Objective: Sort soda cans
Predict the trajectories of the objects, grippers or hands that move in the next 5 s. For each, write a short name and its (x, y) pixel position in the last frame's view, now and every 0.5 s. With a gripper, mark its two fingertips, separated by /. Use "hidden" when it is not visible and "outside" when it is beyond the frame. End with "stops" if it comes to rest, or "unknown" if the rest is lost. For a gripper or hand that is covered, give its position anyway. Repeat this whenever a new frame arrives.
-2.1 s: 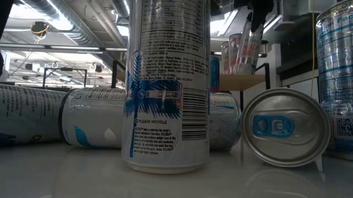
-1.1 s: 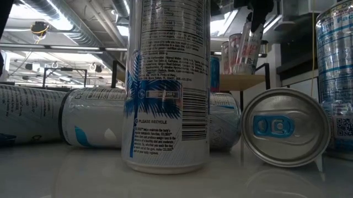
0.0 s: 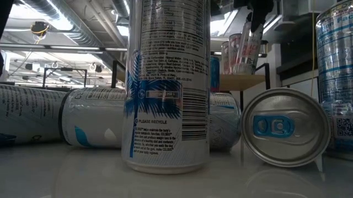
silver Diet Coke can: (249, 48) (249, 48) (248, 48) (248, 48) (246, 49) (242, 49) (238, 50) stops
robot's left gripper: (218, 9)/outside (218, 9)/outside (218, 9)/outside (218, 9)/outside (218, 9)/outside (218, 9)/outside (219, 9)/outside (220, 5)/outside outside (208, 10)/outside (203, 43)/(221, 29)
robot's right gripper: (252, 34)/(250, 41) (251, 34)/(249, 41) (251, 34)/(250, 41) (251, 34)/(250, 41) (253, 35)/(251, 43) (253, 35)/(251, 43) (255, 31)/(253, 39) (270, 4)/(267, 19) outside/(280, 18) outside/(279, 25) outside/(274, 22)

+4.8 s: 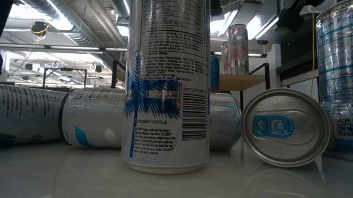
blue Red Bull can: (208, 88) (208, 88) (208, 88) (209, 88) (209, 88) (210, 88) (211, 87) (225, 62) (224, 25) hidden hidden
robot's left gripper: (202, 31)/(219, 15) (204, 53)/(222, 42) (201, 60)/(219, 52) (201, 71)/(219, 65) (200, 77)/(219, 72) (201, 81)/(217, 78) (203, 82)/(217, 77) (222, 47)/(232, 35) (221, 15)/(228, 3) (212, 12)/(216, 2) (199, 30)/(202, 24)
robot's right gripper: outside/(278, 24) outside/(274, 23) outside/(276, 21) (315, 8)/(276, 38) (314, 11)/(275, 40) stops

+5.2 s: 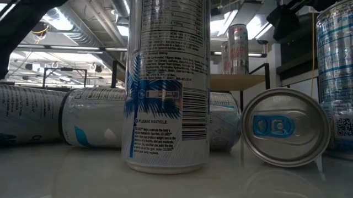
robot's left gripper: (197, 33)/(199, 27) (193, 48)/(195, 43) (193, 49)/(196, 43) (194, 49)/(197, 42) (192, 50)/(197, 43) (193, 50)/(198, 42) (193, 50)/(198, 42) (191, 50)/(197, 43) (193, 42)/(199, 33) (185, 21)/(191, 13) (170, 8)/outside
robot's right gripper: (314, 11)/(275, 40) (314, 11)/(275, 40) (314, 11)/(275, 40) (314, 11)/(275, 40) (311, 6)/(272, 37) outside/(263, 11) outside/(260, 8) outside/(254, 2) outside outside (202, 5)/(198, 15)

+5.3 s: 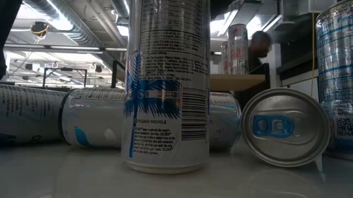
robot's left gripper: (169, 14)/outside (156, 20)/(157, 4) (158, 37)/(160, 20) (162, 28)/(162, 7) (162, 28)/(164, 9) stops
robot's right gripper: (196, 20)/(193, 25) (192, 25)/(190, 29) (189, 30)/(188, 32) (192, 42)/(190, 45) (192, 44)/(188, 46) (193, 43)/(186, 44) (192, 42)/(186, 43) (192, 47)/(190, 46) (195, 51)/(196, 51) (197, 52)/(199, 54) (198, 53)/(200, 54)

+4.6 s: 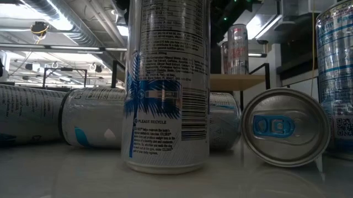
robot's left gripper: (162, 29)/(164, 10) (162, 29)/(164, 10) (162, 29)/(164, 10) (162, 29)/(164, 10) (162, 29)/(164, 10) (162, 29)/(164, 10) (161, 29)/(164, 10) (162, 29)/(164, 10) (162, 29)/(164, 10) (162, 28)/(165, 9) (168, 1)/outside
robot's right gripper: (198, 53)/(199, 54) (198, 53)/(200, 54) (198, 53)/(199, 54) (197, 53)/(200, 54) (198, 53)/(200, 54) (198, 53)/(200, 54) (198, 53)/(200, 54) (197, 53)/(200, 54) (197, 53)/(201, 54) (198, 43)/(202, 43) (201, 21)/(201, 27)

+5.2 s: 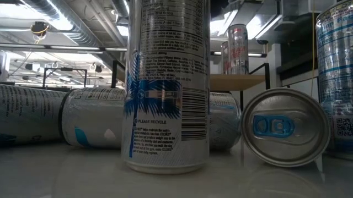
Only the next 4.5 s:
white Celsius can: (167, 77) (167, 77) (167, 77) (167, 77) (173, 74) (180, 49) (187, 24) (171, 39) (152, 71) (149, 88)
robot's left gripper: outside outside (140, 41)/outside (172, 62)/outside (190, 49)/outside (201, 28)/outside outside (173, 20)/outside (151, 56)/(167, 47) (152, 75)/(169, 69)
robot's right gripper: (199, 14)/(197, 21) outside/(189, 0) outside outside outside outside outside outside stops

